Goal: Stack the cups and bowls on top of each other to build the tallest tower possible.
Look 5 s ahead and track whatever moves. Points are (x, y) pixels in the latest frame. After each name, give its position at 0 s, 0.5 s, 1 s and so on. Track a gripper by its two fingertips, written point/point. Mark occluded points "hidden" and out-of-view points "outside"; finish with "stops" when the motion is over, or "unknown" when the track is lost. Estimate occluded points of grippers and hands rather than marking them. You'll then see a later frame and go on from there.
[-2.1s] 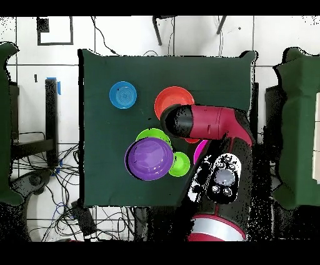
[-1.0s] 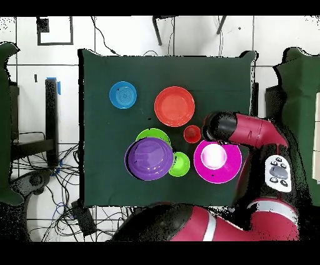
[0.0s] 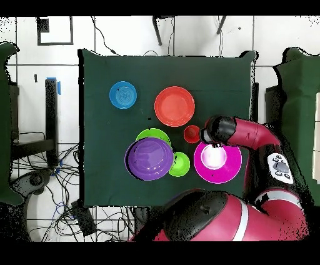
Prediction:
large magenta bowl: (218, 160) (218, 162) (225, 164) (226, 164) (227, 162) (225, 156) (228, 149) (227, 144) (214, 137) (198, 134) (175, 133)
gripper: (213, 133)/(217, 142) (214, 139)/(218, 147) (218, 144)/(219, 145) (219, 145)/(219, 145) (219, 145)/(219, 145) (216, 137)/(216, 137) (214, 130)/(214, 130) (213, 124)/(213, 124) (202, 115)/(202, 115) (179, 112)/(179, 112) (159, 114)/(159, 114)

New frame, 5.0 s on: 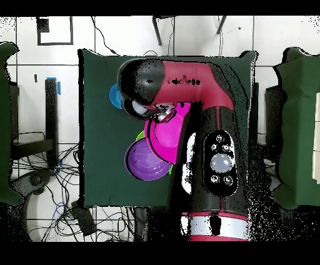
large magenta bowl: (175, 133) (166, 137) (161, 146) (152, 159) (147, 163) (149, 164) (154, 166) (154, 168) (150, 170) (148, 172) (150, 174)
gripper: (159, 114)/(159, 114) (152, 120)/(152, 120) (147, 130)/(147, 130) (139, 143)/(139, 143) (133, 145)/(133, 145) (137, 146)/(137, 146) (143, 148)/(143, 148) (145, 149)/(145, 149) (143, 150)/(143, 150) (143, 151)/(143, 151) (146, 152)/(146, 152)

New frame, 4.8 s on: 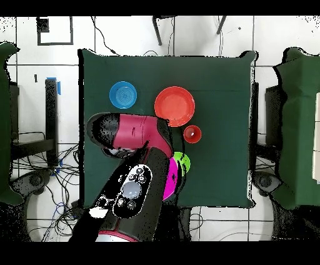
large magenta bowl: (149, 174) (151, 175) (154, 173) (158, 170) (163, 165) (166, 161) (166, 159) (164, 158) (163, 157) stops
gripper: (145, 152)/(145, 152) (148, 152)/(148, 152) (150, 152)/(150, 152) (153, 147)/(153, 147) (159, 143)/(159, 143) (159, 138)/(159, 138) (155, 136)/(155, 136) (154, 138)/(154, 138) (153, 139)/(153, 139) stops

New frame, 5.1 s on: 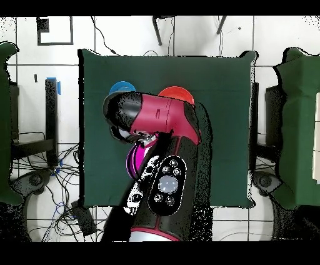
large magenta bowl: (161, 157) (157, 158) (153, 159) (151, 161) (149, 165) (149, 170) (146, 172) (144, 168) (154, 162) (168, 163) (186, 152)
purple bowl: (150, 161) (150, 161) hidden hidden hidden (147, 163) hidden hidden hidden hidden (182, 151)
gripper: (150, 139)/(150, 139) (146, 139)/(146, 139) (142, 140)/(142, 140) (141, 142)/(141, 142) (137, 144)/(139, 147) (136, 141)/(142, 150) (136, 141)/(142, 150) (139, 137)/(145, 146) (156, 128)/(161, 137) (164, 130)/(170, 139) (165, 130)/(170, 139)

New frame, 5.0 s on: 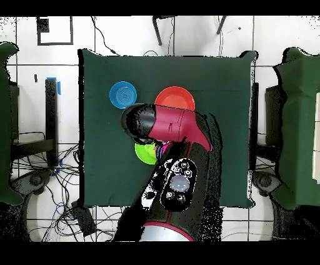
large magenta bowl: (186, 152) (181, 139) (177, 133) (178, 133) (181, 137) (186, 148) (185, 152) (181, 148) (175, 148) (166, 157) (156, 172)
purple bowl: (182, 151) (179, 140) (176, 135) (177, 135) (180, 139) (183, 149) hidden hidden hidden hidden hidden
glossy blue bowl: (177, 150) (176, 141) (173, 136) (174, 137) (177, 142) (180, 150) hidden hidden hidden hidden hidden
gripper: (165, 130)/(170, 139) (160, 128)/(165, 137) (152, 125)/(158, 134) (153, 125)/(158, 134) (159, 134)/(165, 143) (163, 147)/(169, 156) (162, 151)/(167, 161) (157, 144)/(162, 153) (149, 142)/(154, 151) (143, 147)/(148, 156) (137, 155)/(143, 164)

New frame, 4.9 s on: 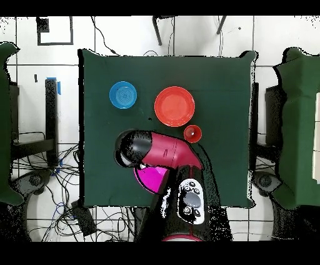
large magenta bowl: (161, 166) (134, 194) (118, 179) (114, 191) stops
glossy blue bowl: hidden (145, 177) (131, 169) (123, 158) (125, 143) stops
medium green bowl: hidden hidden (161, 162) (162, 154) (163, 151) stops
gripper: (139, 154)/(144, 163) (132, 161)/(138, 170) (129, 161)/(134, 169) (152, 154)/(158, 162) (163, 142)/(169, 149) (164, 134)/(170, 141) (165, 130)/(171, 138) (173, 126)/(179, 135) (179, 120)/(184, 128) (178, 114)/(183, 123) (173, 109)/(178, 118)

